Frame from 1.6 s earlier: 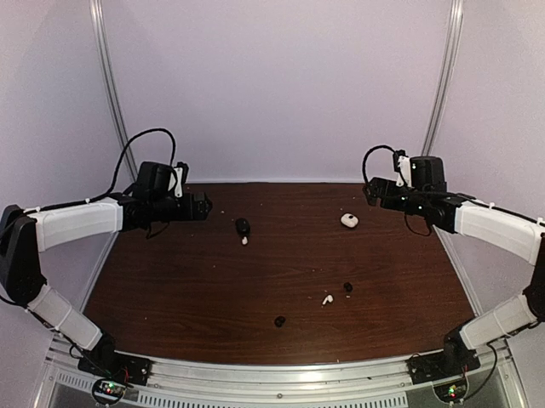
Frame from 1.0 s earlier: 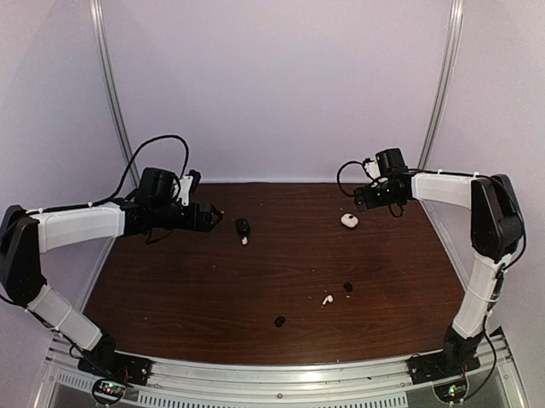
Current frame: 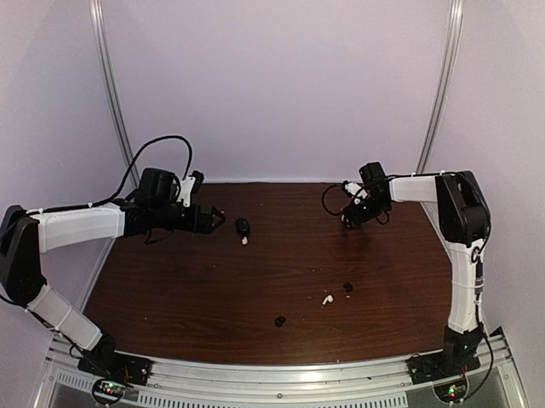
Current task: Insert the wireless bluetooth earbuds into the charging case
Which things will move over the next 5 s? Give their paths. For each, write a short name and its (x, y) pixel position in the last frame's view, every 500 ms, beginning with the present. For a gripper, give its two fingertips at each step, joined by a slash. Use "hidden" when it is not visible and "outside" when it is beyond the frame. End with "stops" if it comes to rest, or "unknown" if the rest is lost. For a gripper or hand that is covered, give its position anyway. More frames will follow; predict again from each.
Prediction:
white charging case: (349, 220) (328, 217) (306, 214) (295, 217) (292, 220) (291, 220) (289, 226) (281, 242) (273, 267) (281, 275) (284, 270)
robot's left gripper: (201, 216)/(225, 220) (200, 218)/(224, 222) (216, 211)/(236, 212) (258, 216)/(269, 217) (280, 223)/(288, 224) (286, 221)/(291, 222) (287, 223)/(291, 224) (276, 240)/(279, 245) (270, 266)/(270, 273) (282, 271)/(279, 279) (284, 272)/(282, 280)
robot's right gripper: (346, 222)/(361, 215) (345, 224)/(355, 220) (304, 220)/(315, 212) (286, 232)/(298, 219) (284, 230)/(297, 216) (284, 230)/(298, 216) (277, 237)/(302, 211) (302, 255)/(321, 222) (305, 288)/(312, 260) (291, 291)/(292, 271) (286, 290)/(286, 278)

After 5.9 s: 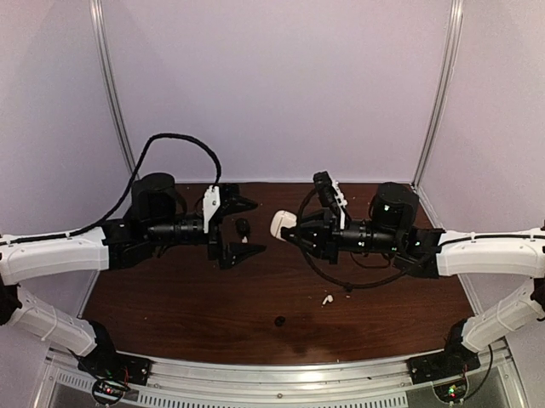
white charging case: (284, 225) (288, 209) (290, 199) (288, 200) (289, 199) (295, 202) (300, 210) (296, 225) (288, 243) (274, 258) (235, 283)
black earbud: (279, 321) (279, 321) (279, 321) (279, 321) (279, 321) (279, 321) (279, 321) (279, 321) (279, 321) (280, 317) (281, 295)
robot's left gripper: (257, 206)/(265, 248) (267, 193)/(285, 228) (276, 189)/(296, 219) (282, 195)/(295, 216) (280, 191)/(296, 217) (284, 196)/(295, 215) (279, 206)/(289, 223) (275, 218)/(285, 258) (278, 226)/(283, 266) (282, 242)/(283, 264) (277, 235)/(279, 254)
robot's right gripper: (282, 233)/(285, 227) (290, 195)/(294, 193) (286, 204)/(290, 203) (283, 207)/(287, 205) (283, 206)/(287, 205) (282, 206)/(287, 205) (285, 215)/(290, 213) (278, 232)/(282, 228) (269, 256)/(272, 252) (268, 258)/(270, 254) (274, 252)/(278, 245)

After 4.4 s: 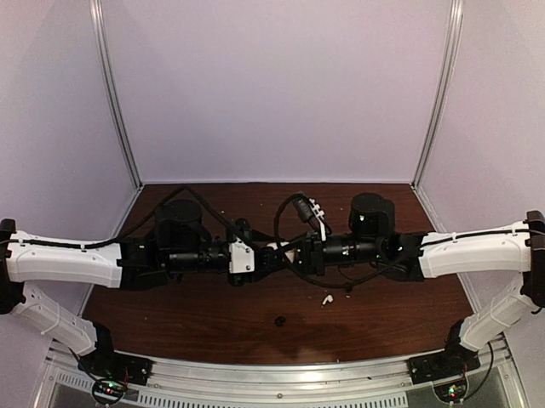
white charging case: (281, 253) (242, 278) (209, 295) (183, 302) hidden hidden hidden (215, 295) (251, 301) (264, 326) (264, 328)
black earbud: (279, 321) (280, 299) (281, 287) stops
robot's left gripper: (282, 240)/(283, 265) (278, 238)/(280, 254) (244, 234)/(257, 260) (195, 266)/(218, 272) (175, 297)/(200, 299) (171, 304)/(195, 307) (180, 301)/(196, 304) (214, 291)/(226, 296) (260, 298)/(260, 305) (271, 323)/(262, 330) (274, 327)/(264, 333)
robot's right gripper: (267, 258)/(270, 254) (272, 252)/(275, 246) (301, 245)/(308, 240) (305, 246)/(313, 240) (304, 249)/(312, 243) (304, 251)/(311, 245) (304, 254)/(311, 246) (309, 258)/(316, 243) (298, 301)/(298, 272) (282, 345)/(274, 309) (273, 343)/(267, 317)

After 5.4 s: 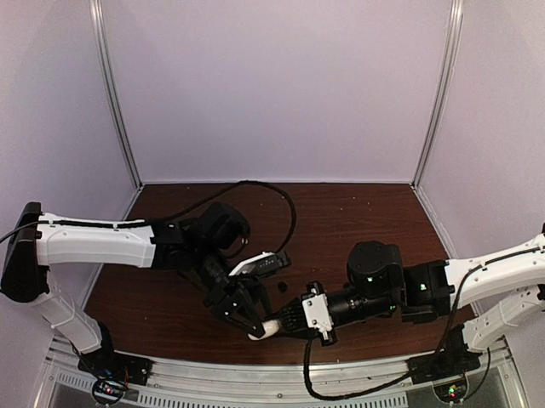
white charging case: (264, 330) (273, 299) (280, 275) (279, 277) (280, 275) stops
robot's left gripper: (274, 328)/(262, 334) (257, 264)/(248, 287) (262, 261)/(262, 285) (275, 268)/(274, 285) (278, 275)/(278, 285) (278, 271)/(278, 282) (278, 270)/(278, 281) (278, 266)/(279, 279) (276, 257)/(277, 270) (281, 261)/(281, 277) (274, 249)/(276, 260)
robot's right gripper: (269, 335)/(266, 321) (276, 313)/(276, 300) (282, 285)/(284, 275) (281, 287)/(282, 277) (282, 286)/(284, 277) (282, 284)/(285, 269) (283, 283)/(284, 273) (284, 284)/(285, 275) (286, 284)/(287, 275) stops

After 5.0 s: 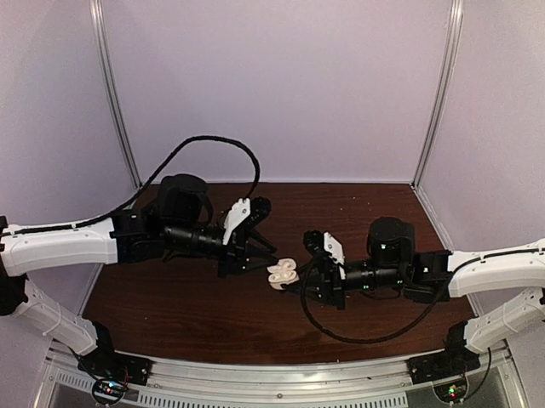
white charging case: (283, 274) (297, 268) (308, 263) (311, 263) (309, 264) (308, 263) (313, 258) (327, 253) (326, 256) (328, 251) (351, 233)
robot's left gripper: (275, 250)/(277, 261) (253, 219)/(260, 234) (285, 237)/(289, 259) (304, 244)/(305, 261) (308, 252)/(308, 266) (303, 237)/(304, 247) (286, 221)/(291, 233) (301, 235)/(305, 251) (313, 237)/(317, 251) (311, 231)/(316, 245) (299, 237)/(306, 247)
robot's right gripper: (287, 288)/(288, 278) (298, 279)/(299, 270) (316, 267)/(318, 260) (311, 274)/(312, 266) (310, 276)/(311, 268) (309, 279)/(310, 271) (315, 269)/(316, 262) (328, 262)/(330, 258) (326, 268)/(327, 263) (326, 267)/(328, 262) (352, 237)/(355, 234)

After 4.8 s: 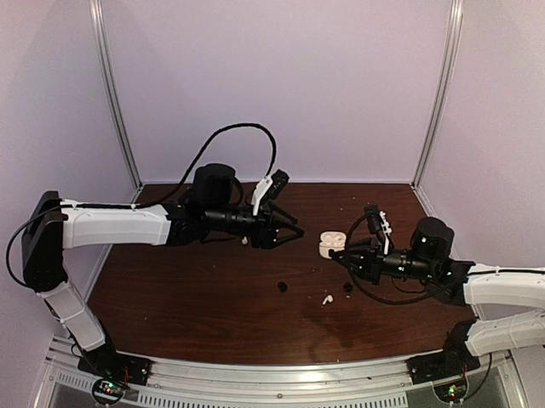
white charging case: (332, 245) (375, 218) (388, 214) (393, 213) (392, 213) (389, 213) (387, 214) (387, 214) (386, 214) (385, 215) (376, 217)
white earbud: (328, 299) (328, 299) (328, 299) (325, 299) (303, 308) (264, 323) hidden (253, 316) (253, 316) (253, 316) (259, 283)
robot's left gripper: (297, 223)/(303, 234) (317, 273)/(323, 284) (328, 288)/(334, 299) (327, 292)/(331, 301) (308, 301)/(310, 306) (265, 316)/(265, 321) (249, 309)/(253, 324) (259, 306)/(265, 317) (255, 311)/(260, 318) (256, 312)/(259, 318) (264, 266)/(268, 270)
robot's right gripper: (333, 255)/(335, 251) (373, 227)/(376, 225) (387, 222)/(391, 222) (390, 221)/(394, 221) (389, 221)/(393, 221) (385, 221)/(389, 221) (384, 222)/(387, 221) (383, 222)/(387, 221) (383, 222)/(387, 222) (382, 223)/(386, 222) (370, 227)/(373, 226)

